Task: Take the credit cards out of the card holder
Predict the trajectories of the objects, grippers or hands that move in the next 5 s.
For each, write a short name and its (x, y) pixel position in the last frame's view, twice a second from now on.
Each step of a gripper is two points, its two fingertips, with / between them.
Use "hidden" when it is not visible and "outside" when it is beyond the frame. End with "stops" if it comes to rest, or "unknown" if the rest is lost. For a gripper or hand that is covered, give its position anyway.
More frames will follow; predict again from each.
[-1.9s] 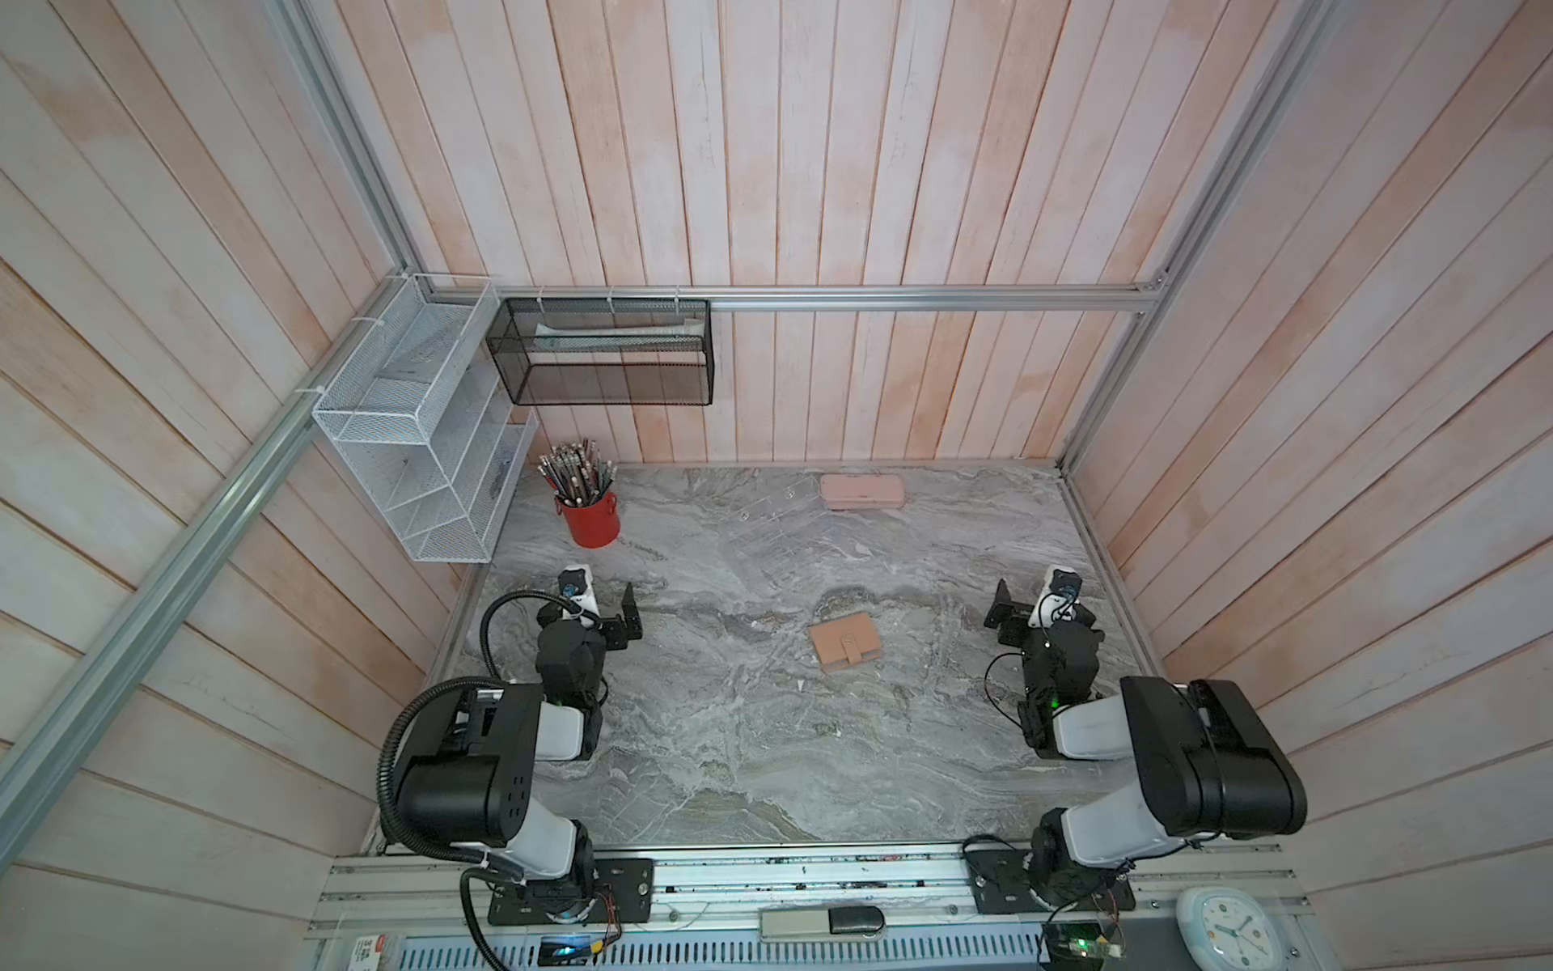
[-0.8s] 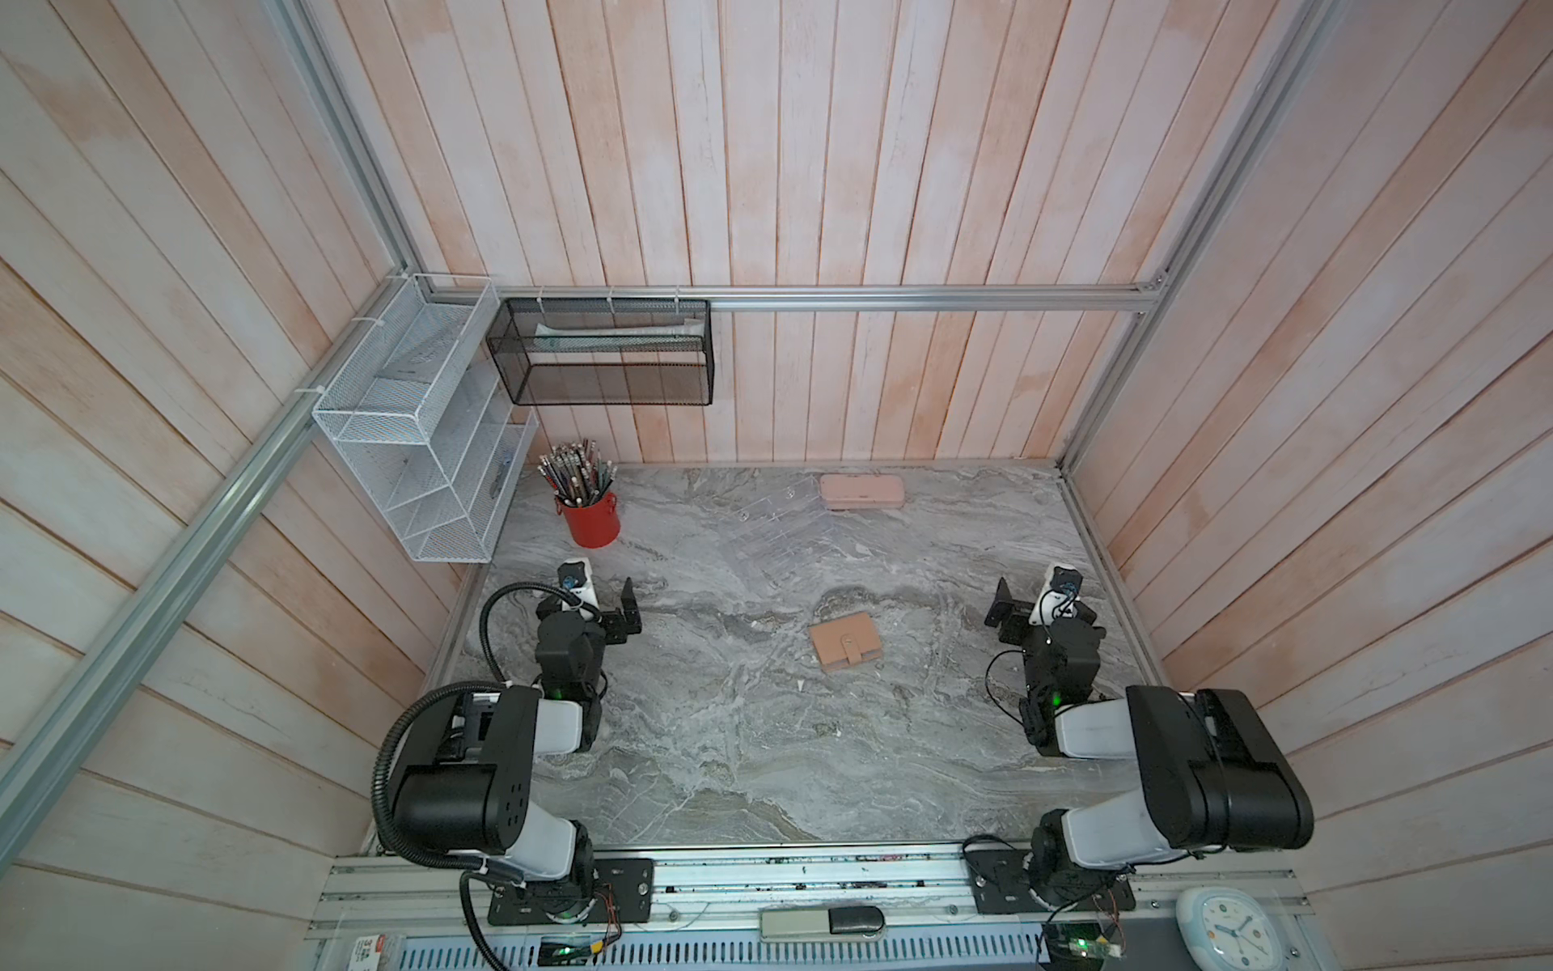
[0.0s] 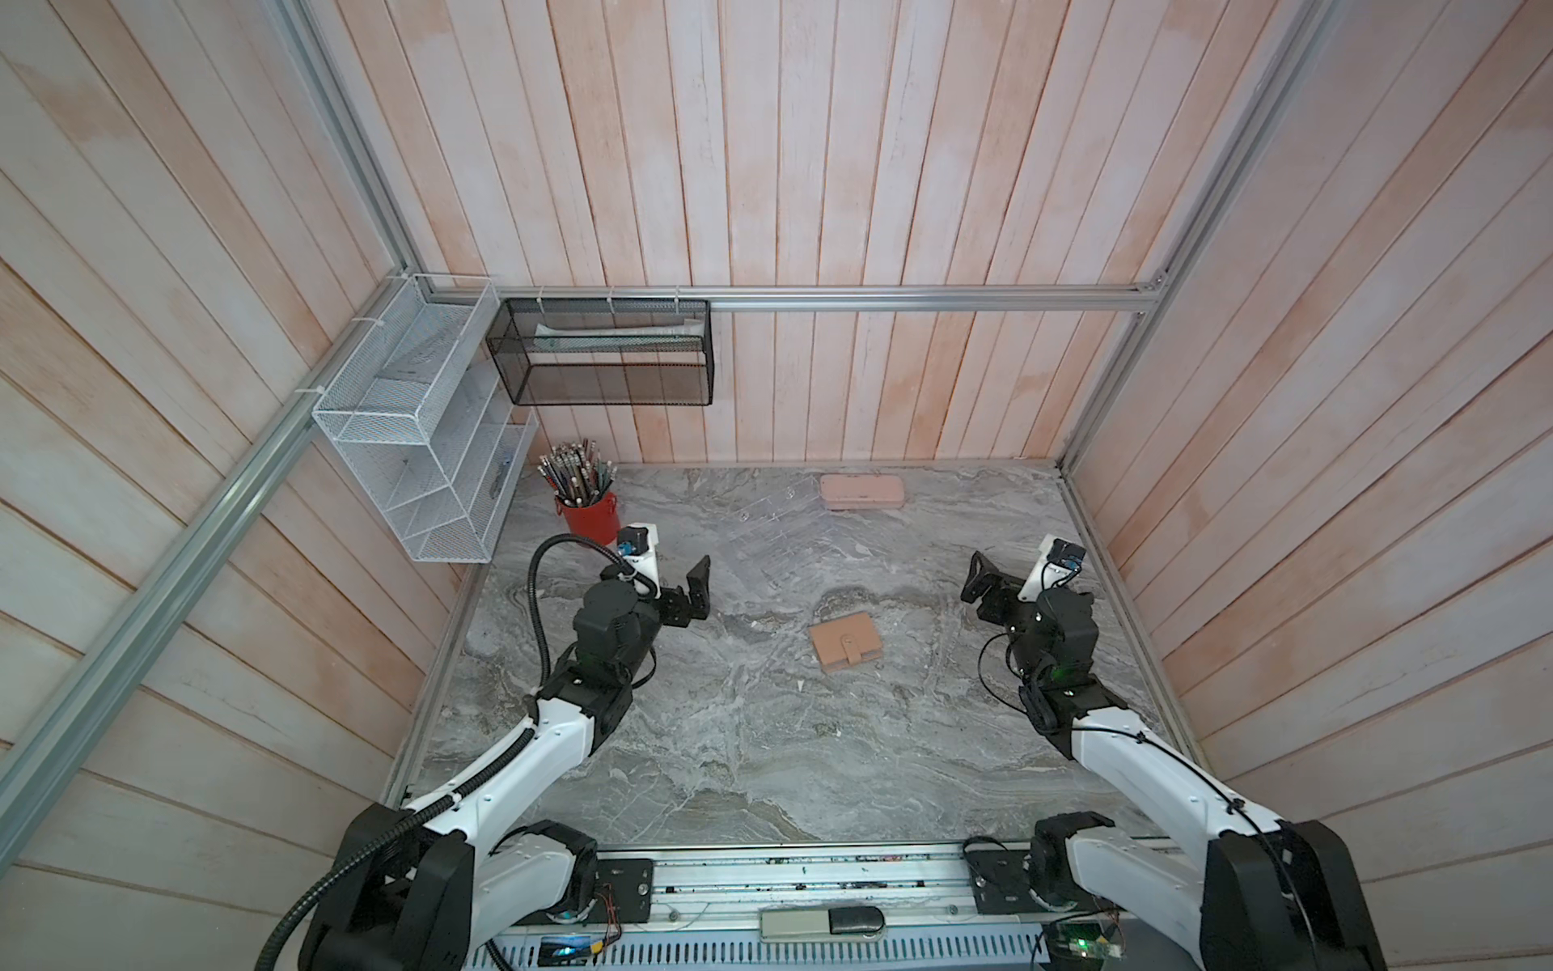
tan card holder: (844, 638) (844, 638) (844, 638) (844, 638) (844, 638) (844, 638) (841, 636) (837, 629) (820, 597) (814, 602) (808, 607)
robot's left gripper: (646, 554)/(706, 559) (728, 597)/(776, 603) (776, 621)/(817, 620) (789, 627)/(827, 618) (799, 616)/(839, 610) (802, 622)/(842, 617) (801, 626)/(841, 619) (794, 624)/(833, 617) (778, 591)/(812, 587) (784, 591)/(804, 592) (790, 597)/(802, 598)
robot's right gripper: (979, 554)/(1035, 572) (887, 583)/(929, 591) (862, 610)/(889, 617) (850, 617)/(868, 623) (857, 617)/(876, 623) (858, 629)/(873, 636) (858, 624)/(861, 625) (855, 611)/(855, 611) (834, 578)/(835, 578) stops

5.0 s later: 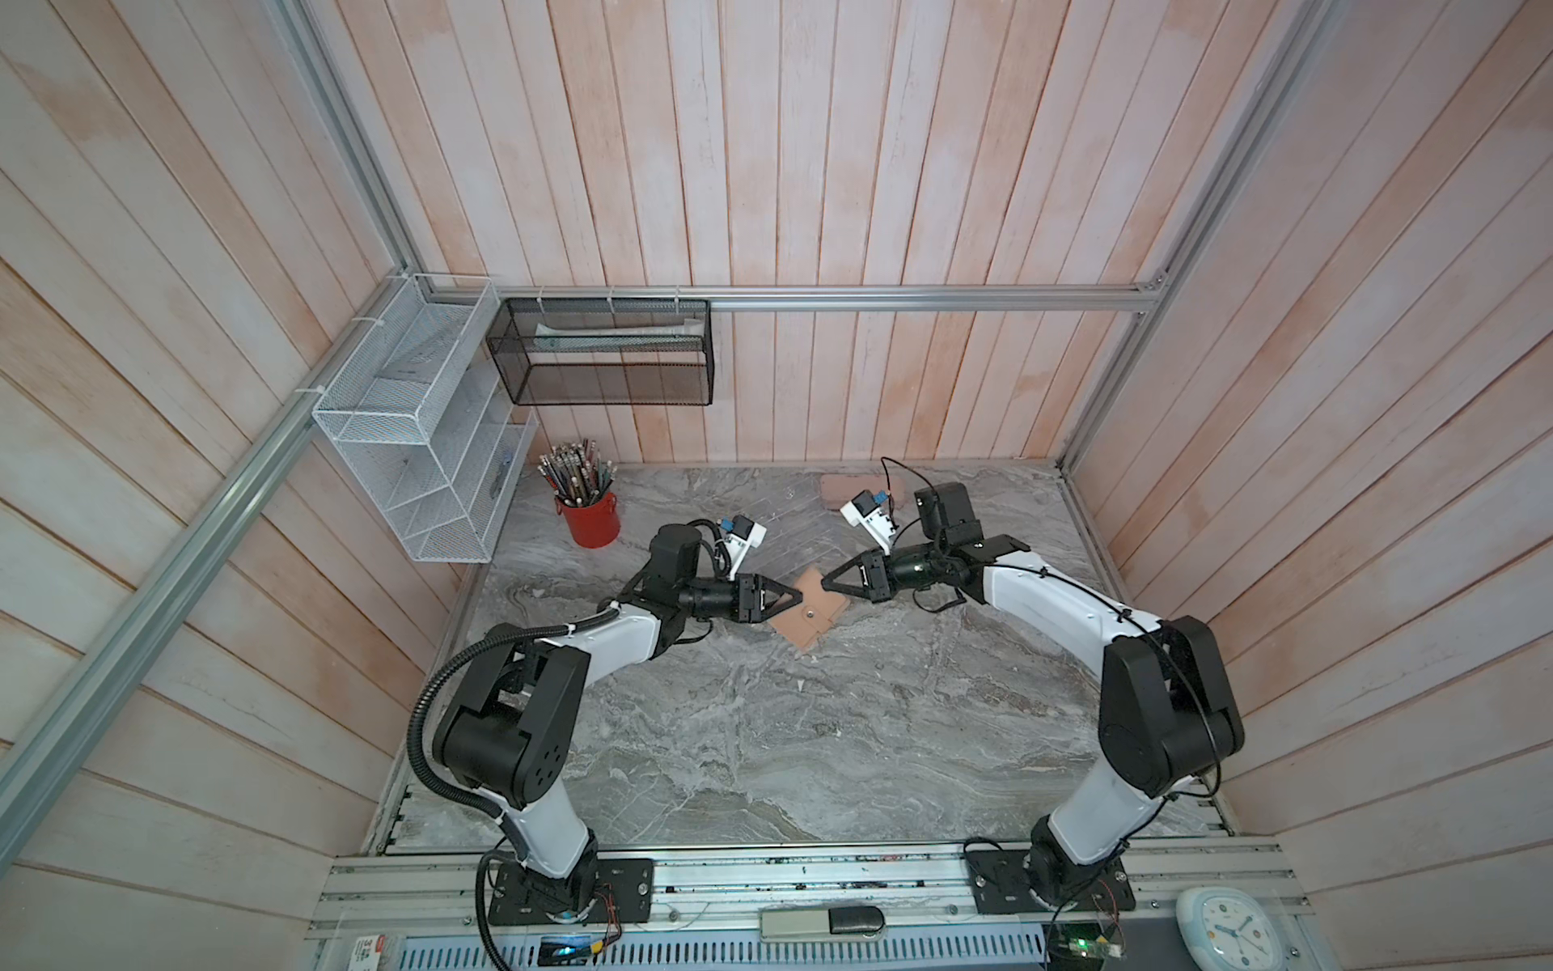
tan card holder: (808, 607) (808, 607) (801, 604) (786, 579) (772, 553) stops
robot's left gripper: (791, 597)/(802, 598) (800, 601)/(806, 602) (795, 598)/(798, 598) (768, 552)/(773, 550) (764, 555)/(768, 552) (775, 561)/(778, 558) stops
robot's right gripper: (823, 583)/(823, 583) (822, 578)/(822, 578) (826, 563)/(840, 559) (809, 558)/(846, 550) (799, 554)/(835, 543) (790, 566)/(818, 553) (783, 566)/(806, 552) (784, 563)/(796, 554) (787, 556)/(788, 555) stops

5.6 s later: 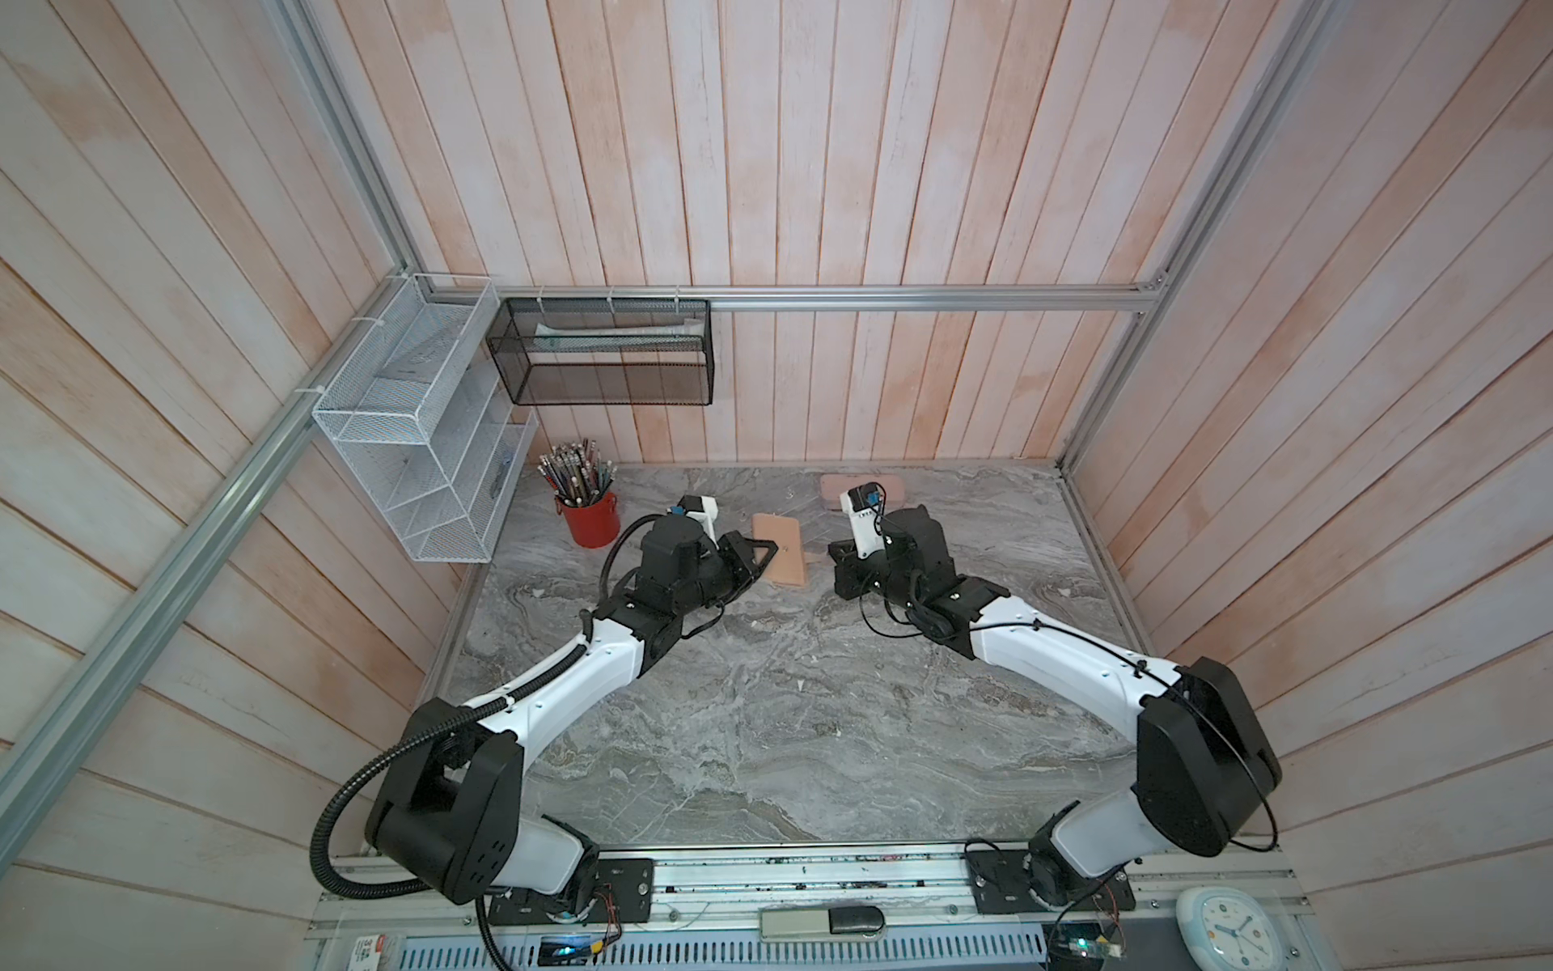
tan card holder: (776, 549) (786, 550) (804, 555) (809, 552) (810, 549) (812, 556) (819, 553) (824, 551) (816, 559) stops
robot's left gripper: (771, 550)/(774, 546) (780, 545)/(782, 543) (798, 551)/(800, 550) (801, 548)/(803, 548) (804, 547)/(805, 546) (804, 553)/(810, 549) (790, 561)/(809, 549) (785, 556)/(812, 546) (764, 567)/(803, 554) (743, 569)/(787, 555) (758, 570)/(802, 557)

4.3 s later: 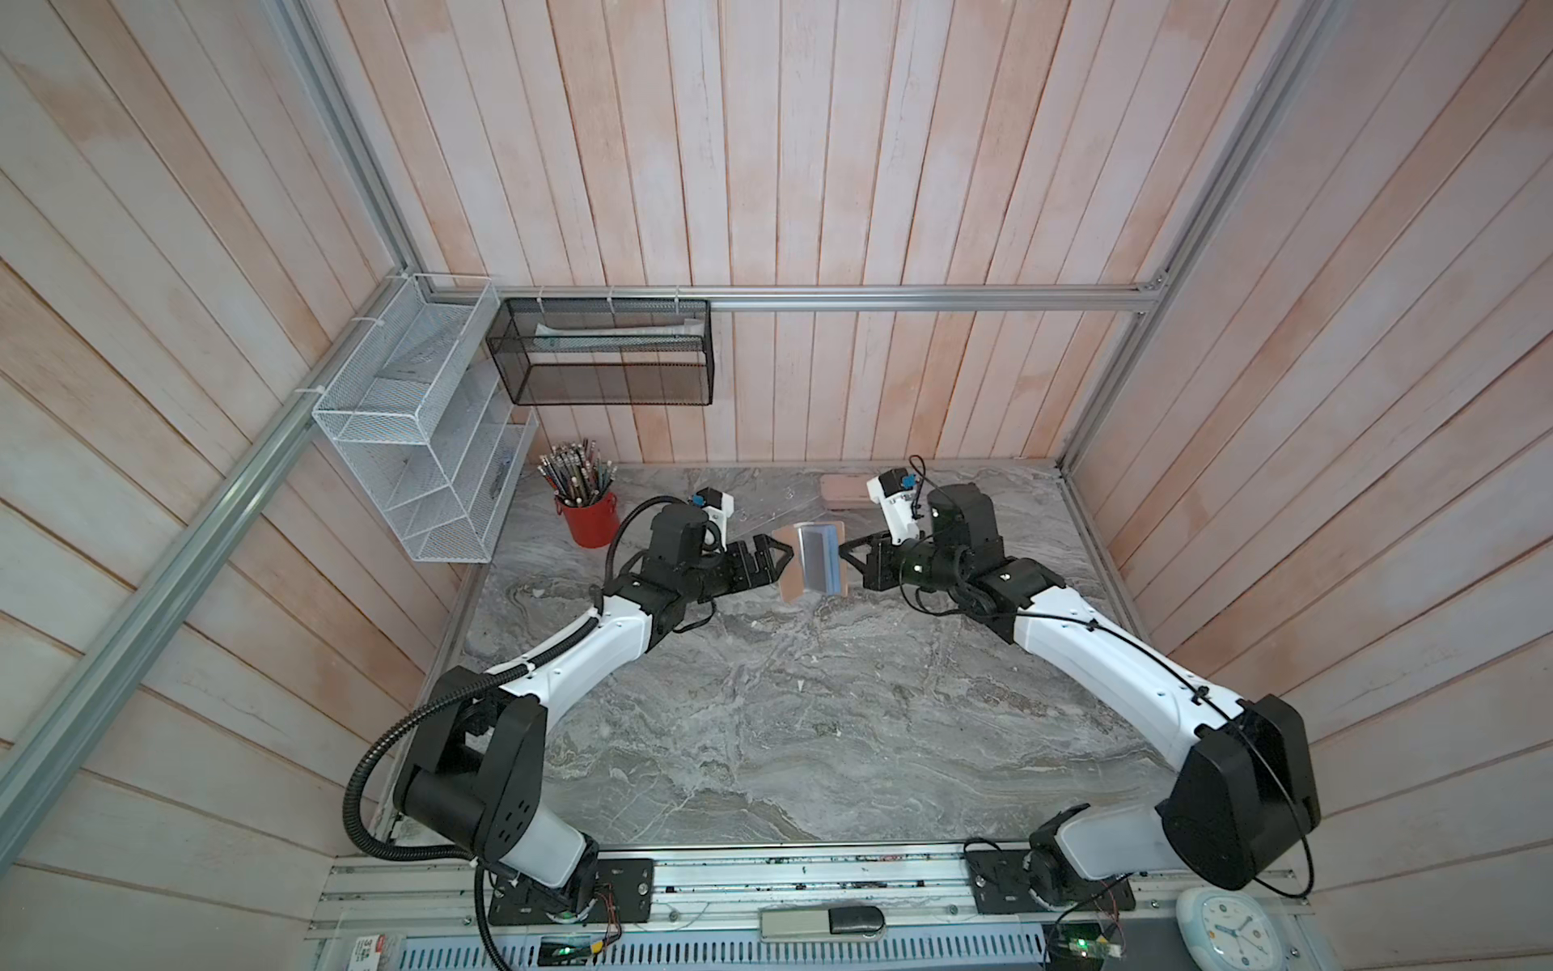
tan card holder: (811, 561) (806, 563) (806, 563) (805, 563) (802, 563) (804, 568) (797, 581) (789, 595) (796, 587) (793, 575) (793, 573)
robot's left gripper: (748, 565)/(792, 552) (744, 570)/(789, 556) (775, 572)/(819, 560) (781, 578)/(824, 565) (765, 577)/(803, 564) (766, 573)/(800, 562) (769, 571)/(802, 559) (752, 590)/(784, 572) (746, 578)/(774, 553) (750, 568)/(766, 547) (771, 572)/(781, 559)
robot's right gripper: (841, 549)/(842, 549) (839, 550)/(840, 550) (841, 552)/(841, 552) (841, 551)/(842, 551) (840, 550)/(841, 550) (838, 549)/(838, 549) (831, 566)/(832, 566) (822, 581)/(823, 581) (830, 576)/(830, 576) (832, 565)/(832, 565) (833, 560)/(833, 560)

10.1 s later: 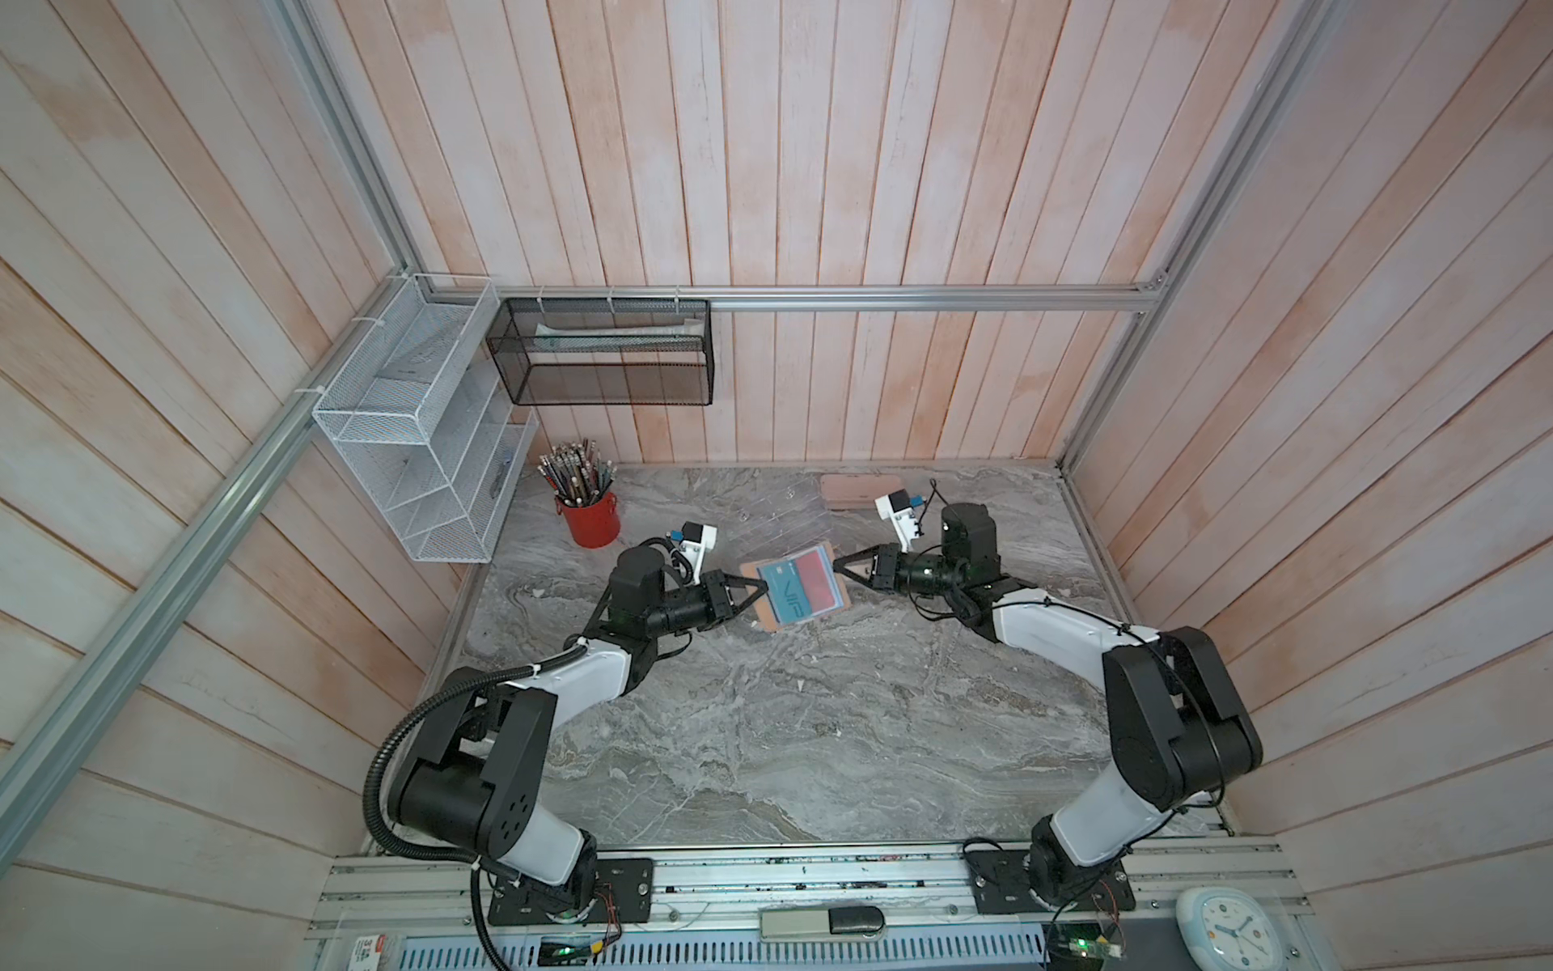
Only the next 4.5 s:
tan card holder: (793, 587) (792, 618) (793, 634) (789, 635) (786, 636) stops
robot's left gripper: (766, 587)/(767, 586) (764, 619)/(766, 619) (764, 631)/(766, 631) (761, 634)/(762, 634) (758, 632)/(759, 631) (749, 634)/(757, 631) (735, 623)/(757, 617) (719, 592)/(760, 575) (741, 586)/(769, 558) (759, 610)/(784, 579)
robot's right gripper: (835, 564)/(835, 564) (834, 599)/(835, 599) (834, 618)/(839, 620) (817, 601)/(846, 603) (797, 606)/(820, 609) (788, 625)/(806, 632) (786, 630)/(803, 638) (770, 638)/(790, 642) (759, 647)/(778, 650) (759, 647)/(779, 649)

